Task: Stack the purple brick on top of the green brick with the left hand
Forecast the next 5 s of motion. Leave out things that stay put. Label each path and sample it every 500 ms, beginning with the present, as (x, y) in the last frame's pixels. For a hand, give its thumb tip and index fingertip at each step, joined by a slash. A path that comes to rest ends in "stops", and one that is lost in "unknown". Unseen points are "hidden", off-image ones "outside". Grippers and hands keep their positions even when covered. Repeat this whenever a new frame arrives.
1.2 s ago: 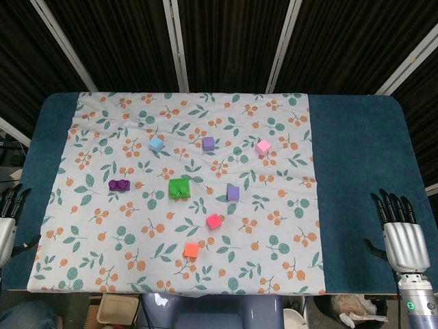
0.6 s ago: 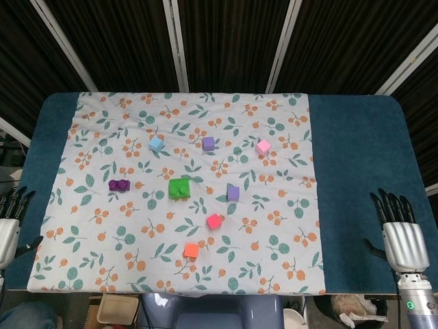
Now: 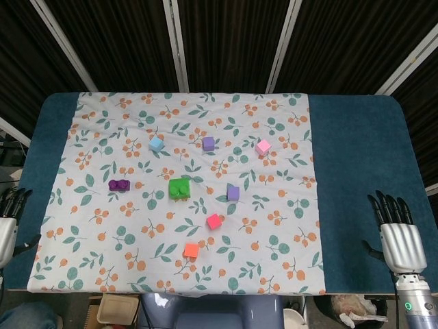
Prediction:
purple brick: (119, 185) (119, 185) (119, 185) (119, 185) (119, 185) (119, 185) (119, 185) hidden hidden hidden (153, 182)
left robot hand: (40, 236)/(31, 191) (61, 219)/(56, 180) (86, 202)/(85, 167) (108, 194)/(110, 163) (118, 196)/(123, 168) (121, 195)/(127, 171) (120, 194)/(124, 172) (123, 192)/(129, 173) (125, 191)/(130, 174) (132, 190)/(138, 171) (154, 189)/(162, 169)

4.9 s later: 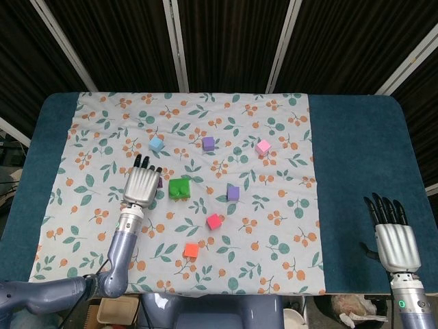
purple brick: (153, 182) hidden hidden hidden hidden hidden hidden hidden hidden (177, 188) (177, 188)
left robot hand: (153, 188)/(160, 169) (161, 190)/(168, 172) (168, 189)/(175, 171) (174, 189)/(180, 172) (180, 191)/(187, 173) (182, 192)/(188, 174) (182, 193)/(189, 175) (183, 194)/(189, 172) (183, 194)/(190, 168) (181, 194)/(191, 160) (98, 209)/(101, 169)
right robot hand: (360, 243)/(365, 197) (359, 243)/(363, 198) (358, 243)/(361, 198) (358, 243)/(361, 198) (358, 243)/(361, 198) (357, 243)/(361, 199) (358, 243)/(361, 199) (357, 243)/(360, 199) (357, 243)/(359, 199) (356, 245)/(358, 199) (353, 245)/(355, 200)

